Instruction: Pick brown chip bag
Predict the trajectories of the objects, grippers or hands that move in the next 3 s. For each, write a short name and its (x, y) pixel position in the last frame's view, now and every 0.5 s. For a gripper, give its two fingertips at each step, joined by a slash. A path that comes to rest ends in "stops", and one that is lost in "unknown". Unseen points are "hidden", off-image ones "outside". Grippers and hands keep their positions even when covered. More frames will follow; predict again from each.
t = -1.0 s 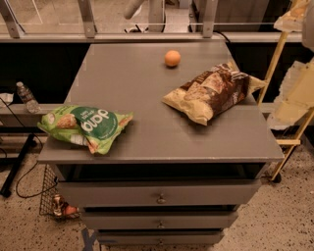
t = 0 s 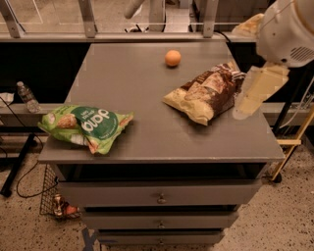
brown chip bag: (212, 92) (212, 92) (212, 92) (212, 92) (212, 92) (213, 91) (217, 87)
robot gripper: (237, 117)/(234, 32) (219, 116)/(211, 44) (222, 115)/(216, 47) (229, 111)/(225, 55) (230, 105)/(227, 65) (230, 96)/(228, 72) (233, 82)/(231, 72)

